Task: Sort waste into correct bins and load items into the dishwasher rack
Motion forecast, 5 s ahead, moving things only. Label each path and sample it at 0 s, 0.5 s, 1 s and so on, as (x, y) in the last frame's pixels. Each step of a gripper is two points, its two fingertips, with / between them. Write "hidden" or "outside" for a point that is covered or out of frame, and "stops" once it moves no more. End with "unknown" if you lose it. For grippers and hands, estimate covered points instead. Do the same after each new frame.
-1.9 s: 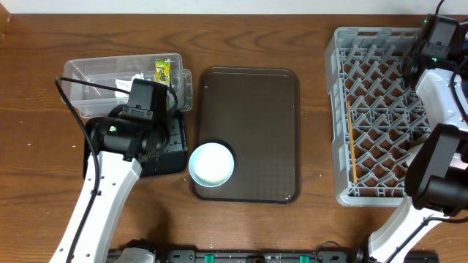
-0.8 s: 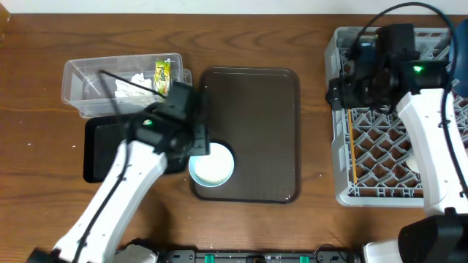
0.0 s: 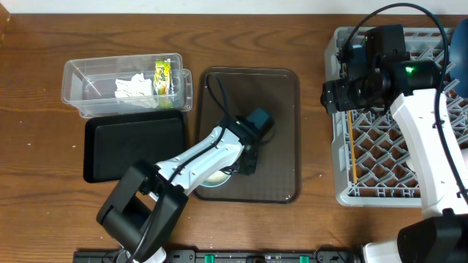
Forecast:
light blue bowl: (211, 164) (211, 162) (198, 154) (176, 144) (154, 134) (150, 132) (150, 131) (151, 130) (175, 134) (219, 138) (250, 138)
white rice: (212, 164) (212, 161) (197, 158) (173, 155) (149, 152) stops
robot's left gripper: (230, 165)/(243, 168) (235, 166)/(236, 167) (229, 144)/(230, 144) (179, 123)/(180, 122) (148, 124)/(148, 123) (142, 117)/(141, 117) (141, 116)/(140, 116) (141, 117)/(141, 116) (168, 117)/(168, 117) (237, 141)/(237, 141) (258, 138)/(264, 141)
robot's right gripper: (322, 100)/(353, 95) (322, 102)/(353, 96) (324, 102)/(356, 97) (324, 103)/(356, 98) (325, 104)/(356, 99) (325, 104)/(356, 99) (325, 104)/(356, 99) (325, 105)/(356, 99) (325, 105)/(357, 99) (325, 106)/(357, 101) (325, 109)/(357, 104)

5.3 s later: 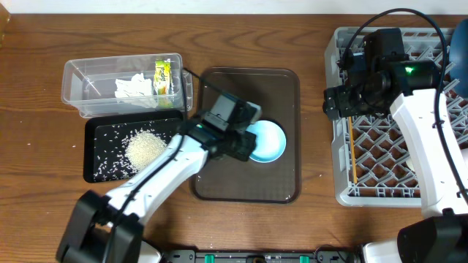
light blue bowl: (264, 141) (264, 141) (263, 140) (278, 120) (348, 61) (427, 28) (426, 56) (410, 76) hidden (393, 86) (393, 86)
robot's left gripper: (243, 141)/(255, 146) (172, 150)/(191, 149) (162, 153)/(181, 150) (162, 153)/(181, 150) (162, 153)/(181, 150) (162, 152)/(181, 150) (162, 152)/(181, 150) (162, 152)/(181, 150) (161, 152)/(181, 149) (159, 137)/(185, 134) (150, 164)/(181, 161)
robot's right gripper: (324, 109)/(357, 104) (298, 108)/(321, 101) (275, 135)/(288, 131) (287, 132)/(287, 132) (389, 48)/(389, 48) (461, 40)/(461, 40) (442, 62)/(442, 62) (416, 79)/(417, 79) (388, 96)/(410, 93) (352, 75)/(393, 77) (356, 99)/(394, 106)

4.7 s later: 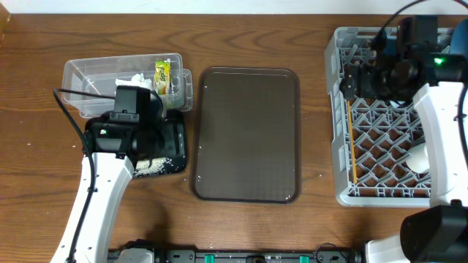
robot's left gripper: (156, 145)/(186, 142) (145, 162)/(177, 160) (131, 169)/(167, 170) (128, 170)/(169, 171) (128, 170)/(169, 171) (128, 171)/(170, 171) (128, 171)/(170, 171) (128, 171)/(170, 171) (128, 171)/(170, 171) (128, 171)/(170, 171) (128, 168)/(167, 165)
robot's right gripper: (341, 88)/(379, 90) (358, 110)/(396, 115) (356, 155)/(397, 158) (349, 181)/(389, 186) (349, 181)/(389, 186) (342, 162)/(384, 157) (334, 152)/(375, 144) stops

